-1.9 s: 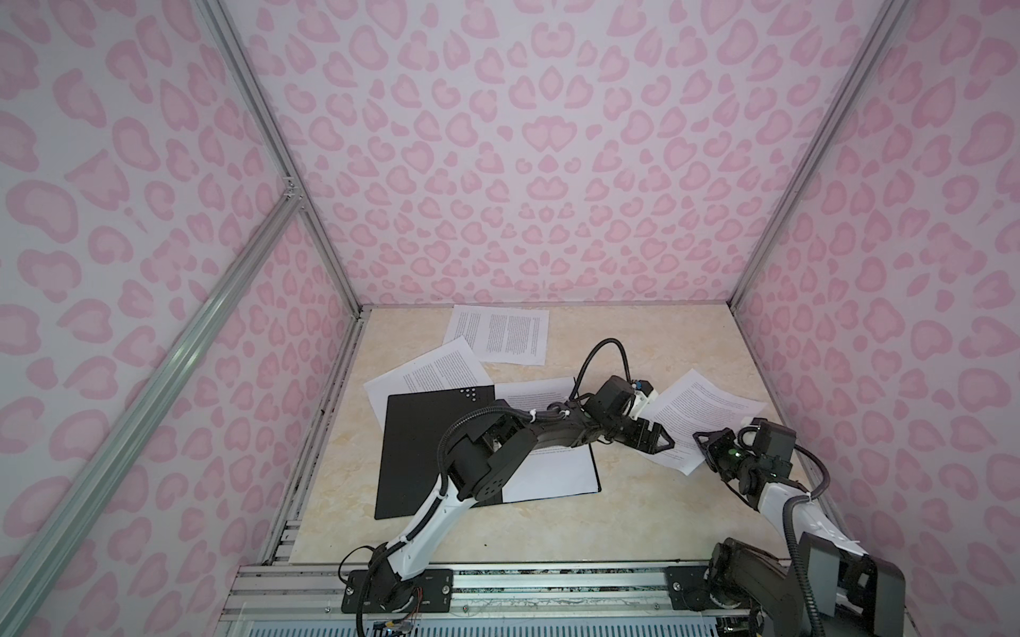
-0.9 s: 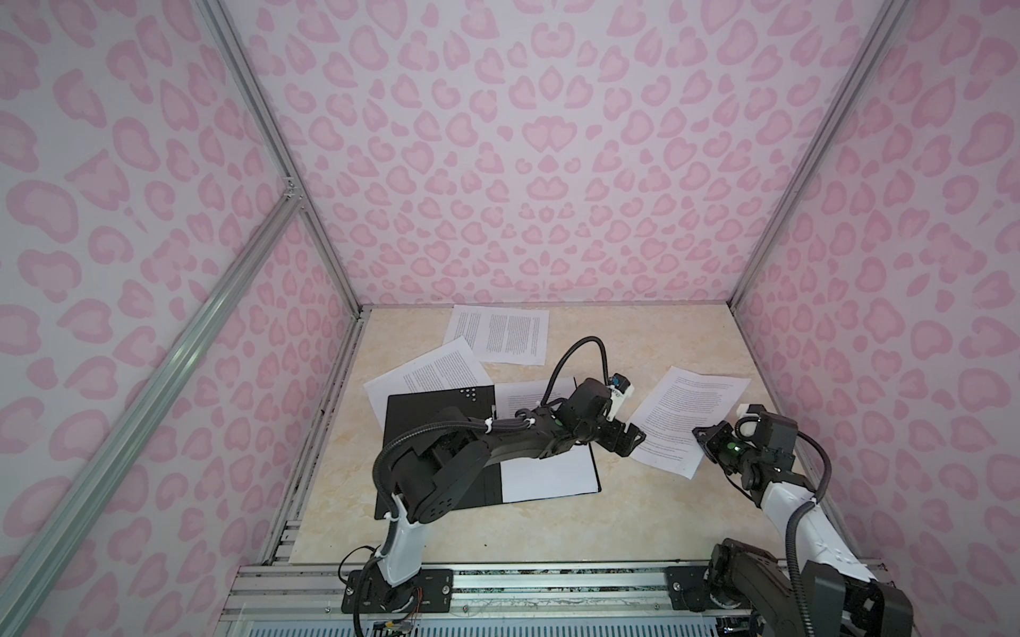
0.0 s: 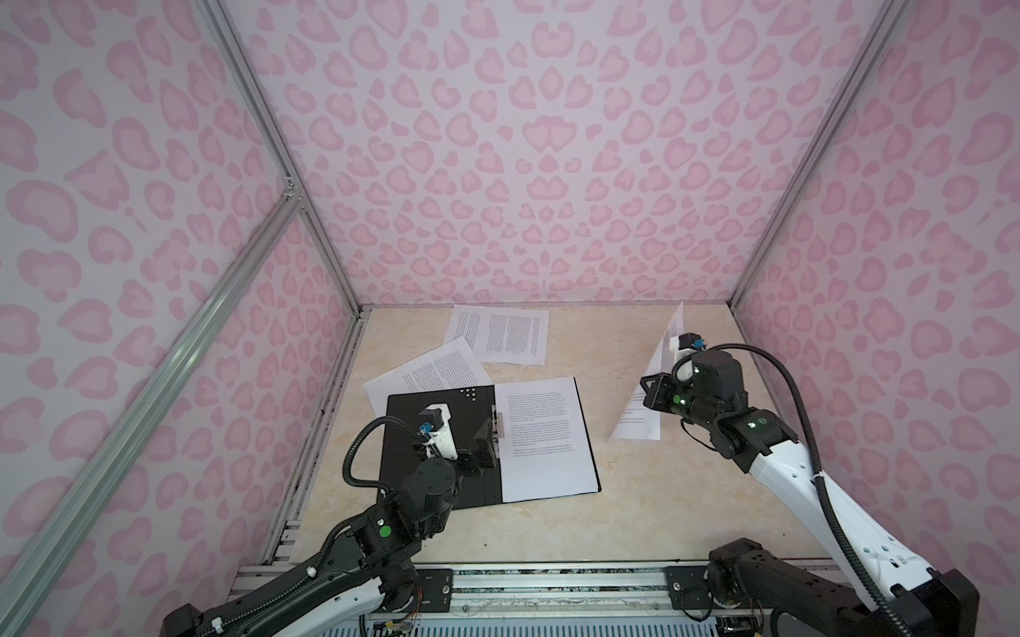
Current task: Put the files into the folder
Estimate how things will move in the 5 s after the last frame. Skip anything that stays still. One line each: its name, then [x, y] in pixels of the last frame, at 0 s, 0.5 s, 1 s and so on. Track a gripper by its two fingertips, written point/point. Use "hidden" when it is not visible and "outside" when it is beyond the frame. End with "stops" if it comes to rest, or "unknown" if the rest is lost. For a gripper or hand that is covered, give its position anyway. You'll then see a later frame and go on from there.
printed paper sheet: [652, 379] [566, 366] [558, 418] [545, 430] stops
robot's right gripper: [640, 380]/[641, 381] [583, 372]/[584, 372] [582, 422]/[583, 422] [570, 424]/[570, 425] [567, 429]/[568, 430] [565, 432]/[565, 432] [565, 434]/[566, 435] [564, 436]/[564, 436] [559, 432]/[571, 440] [561, 425]/[587, 438] [581, 412]/[615, 416]

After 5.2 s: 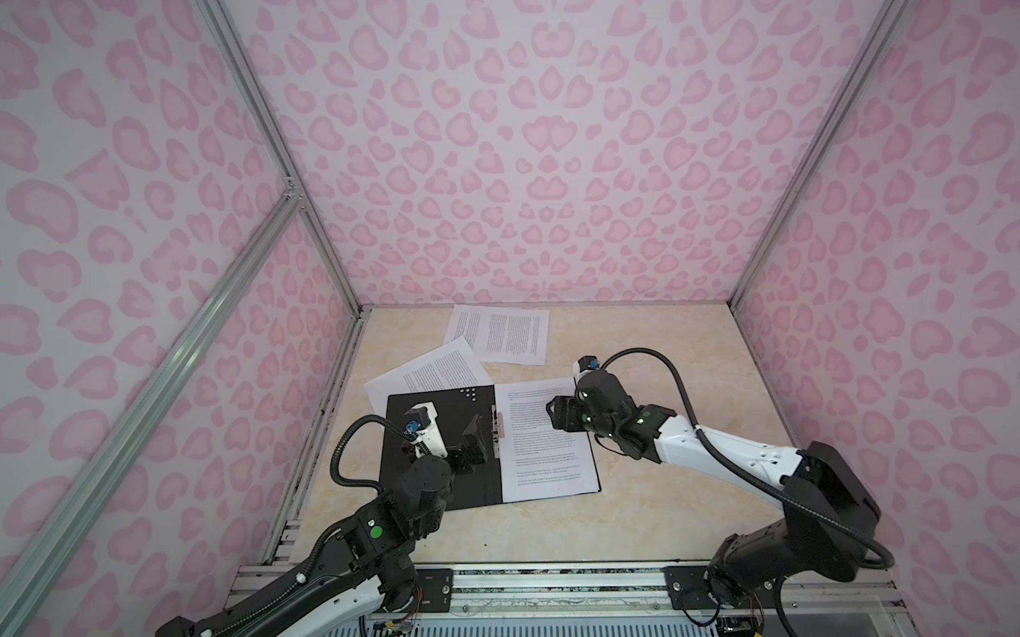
black folder: [486, 444] [486, 444] [486, 444] [504, 443] [526, 442] [548, 441] [575, 444] [588, 447] [599, 447] [596, 443] [579, 446]
printed paper sheet: [543, 438] [543, 438] [543, 438] [561, 437] [583, 436] [606, 435] [632, 439] [645, 443] [657, 445] [653, 441] [637, 443]
robot's right gripper: [547, 407]/[576, 407] [490, 424]/[507, 422] [492, 426]/[503, 424] [496, 425]/[501, 425] [516, 422]/[520, 422] [557, 422]/[560, 423] [587, 424]/[589, 425] [598, 431]/[601, 431] [609, 430]/[612, 431] [607, 426]/[610, 427] [591, 429]/[594, 430]

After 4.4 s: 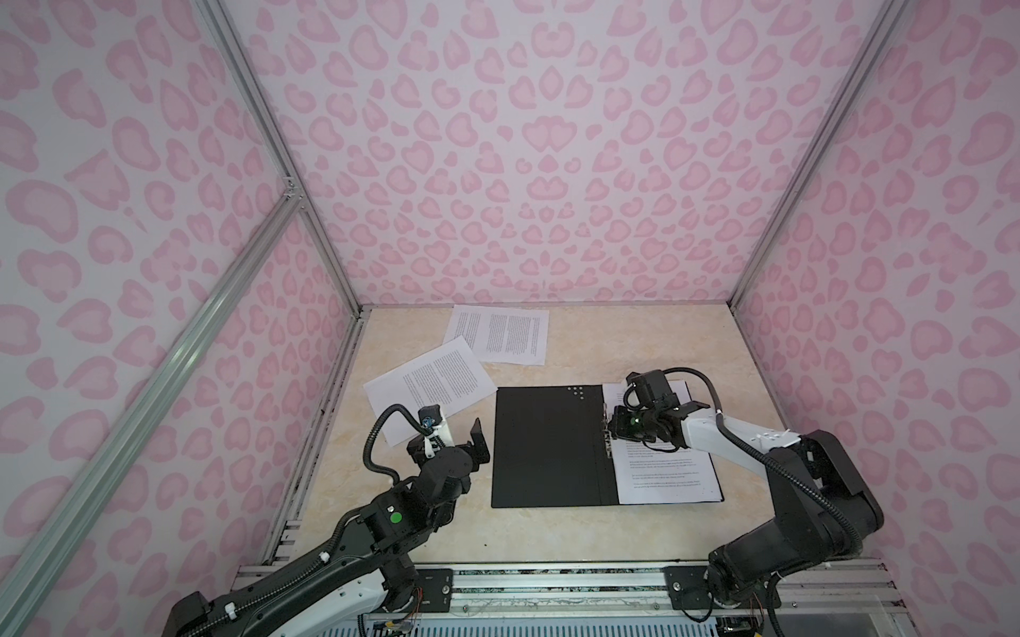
black folder: [599, 443] [582, 445] [567, 448] [551, 455] [537, 462] [537, 462] [537, 462] [537, 462] [537, 462] [550, 467] [553, 468]
printed paper sheet: [657, 441] [640, 442] [626, 445] [609, 451] [596, 455] [596, 455] [596, 455] [596, 455] [596, 455] [609, 459] [612, 460]
printed paper sheet: [430, 387] [430, 387] [430, 387] [430, 387] [429, 389] [429, 389] [429, 389] [429, 389] [443, 382] [455, 386] [457, 387]
robot's left gripper: [435, 426]/[478, 419] [435, 426]/[478, 419] [436, 426]/[478, 419] [436, 426]/[478, 419] [435, 426]/[478, 419] [428, 426]/[468, 414] [396, 434]/[428, 408] [391, 417]/[419, 390] [416, 412]/[443, 388] [445, 420]/[471, 397] [427, 415]/[450, 389]
robot's right gripper: [608, 426]/[611, 427] [596, 428]/[599, 429] [580, 431]/[583, 431] [562, 437]/[565, 438] [545, 440]/[552, 442] [538, 422]/[559, 425] [515, 407]/[547, 406] [502, 413]/[529, 412] [500, 398]/[526, 397] [497, 380]/[522, 382] [497, 374]/[520, 378]

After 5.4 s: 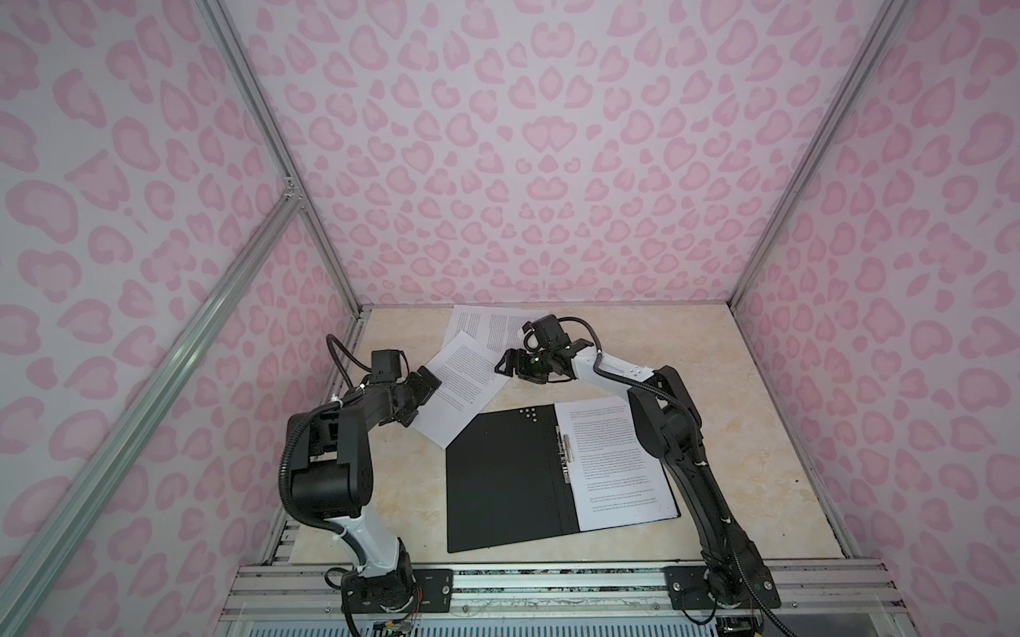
printed paper sheet: [456, 387] [457, 379] [458, 383] [458, 392] [456, 401] [456, 399] [454, 396] [452, 390] [456, 388] [465, 380] [474, 371]
robot's left gripper: [418, 409]/[440, 382] [423, 405]/[443, 378] [425, 409]/[445, 382] [429, 424]/[448, 396] [423, 432]/[443, 403] [412, 429]/[432, 399] [412, 424]/[432, 395] [414, 420]/[433, 392] stops
robot's right gripper: [496, 370]/[519, 375] [482, 366]/[503, 374] [500, 353]/[520, 362] [501, 358]/[521, 363] [506, 357]/[528, 361] [495, 366]/[517, 367] [488, 364]/[508, 365] [466, 375]/[486, 379] [460, 371]/[478, 382] [467, 379]/[475, 385] [477, 388]/[477, 389]

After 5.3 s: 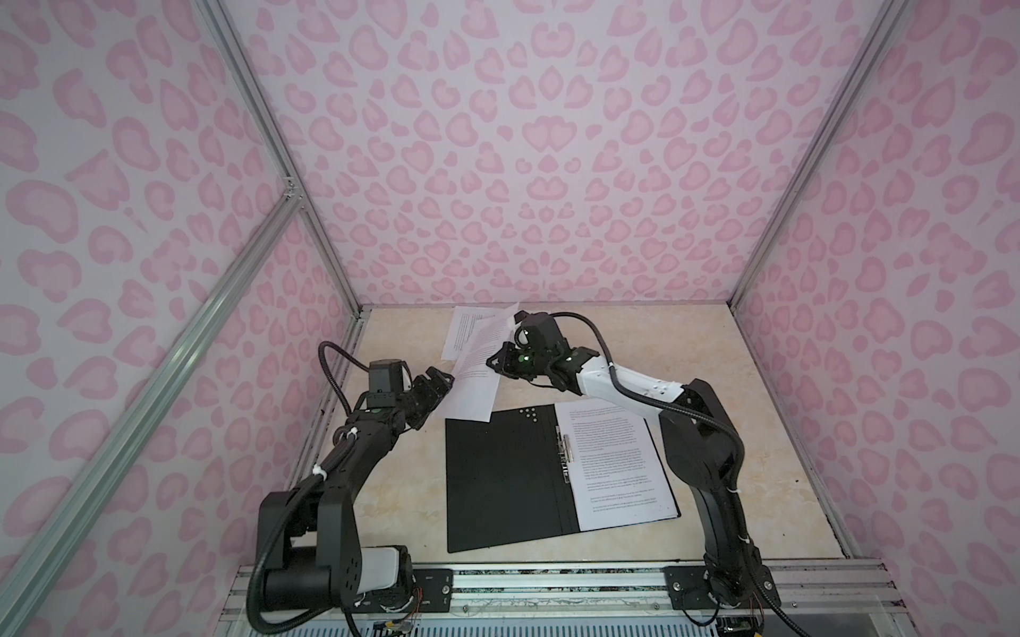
printed paper sheet: [480, 366] [525, 390] [571, 414] [617, 438] [610, 446] [609, 448] [609, 452] [609, 453] [609, 455] stops
robot's left gripper: [433, 404]/[453, 377] [466, 413]/[498, 403] [469, 425]/[505, 418] stops
robot's right gripper: [487, 361]/[488, 362] [579, 401]/[581, 401] [641, 425]/[643, 425] [631, 430]/[633, 430] [624, 439]/[625, 438] [625, 443]/[626, 442] [624, 446]/[625, 446] [622, 446]/[623, 446] [621, 450]/[622, 450] [617, 451]/[620, 451] [629, 432]/[663, 429]

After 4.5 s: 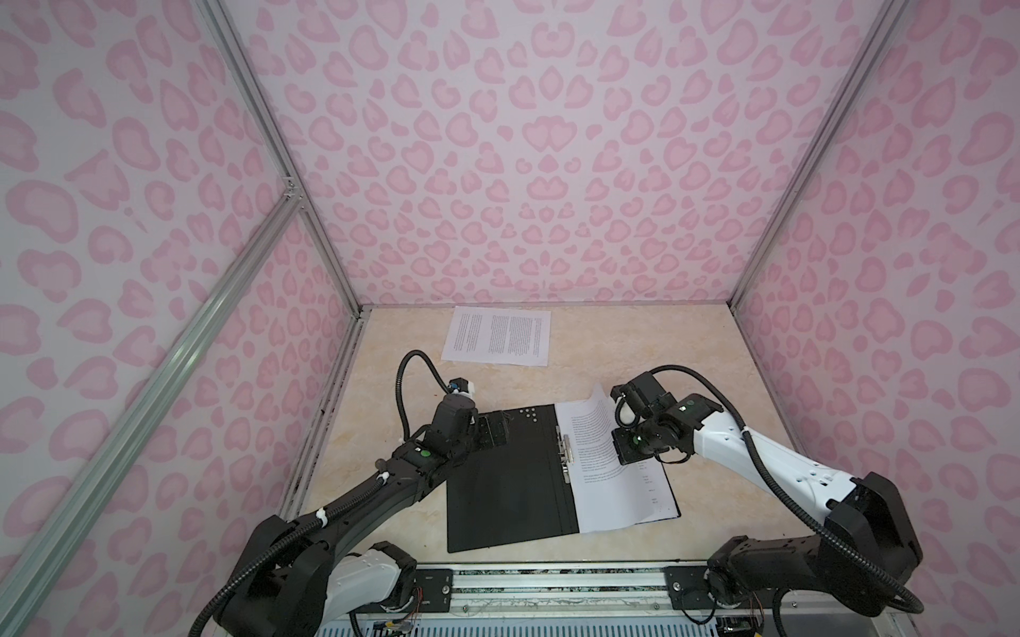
black folder: [553, 468] [553, 468] [553, 468] [551, 468] [541, 466] [523, 464] [508, 465] stops
printed paper sheet: [609, 457] [614, 460] [614, 460] [612, 460] [601, 459] [582, 458] [567, 460] stops
robot's left gripper: [474, 425]/[510, 418] [475, 424]/[510, 417] [481, 420]/[515, 415] [483, 420]/[516, 415] [482, 419]/[516, 415] [478, 418]/[512, 413] [474, 415]/[509, 410] [468, 411]/[503, 406] [463, 360]/[497, 348] [467, 332]/[495, 319] [475, 346]/[499, 329]
robot's right gripper: [617, 451]/[620, 451] [629, 432]/[663, 429] [569, 446]/[593, 440] [555, 450]/[567, 448] [552, 449]/[556, 449] [536, 437]/[539, 438] [515, 441]/[524, 443] [535, 398]/[554, 401] [549, 380]/[576, 388] [549, 400]/[575, 403] [559, 383]/[584, 390]

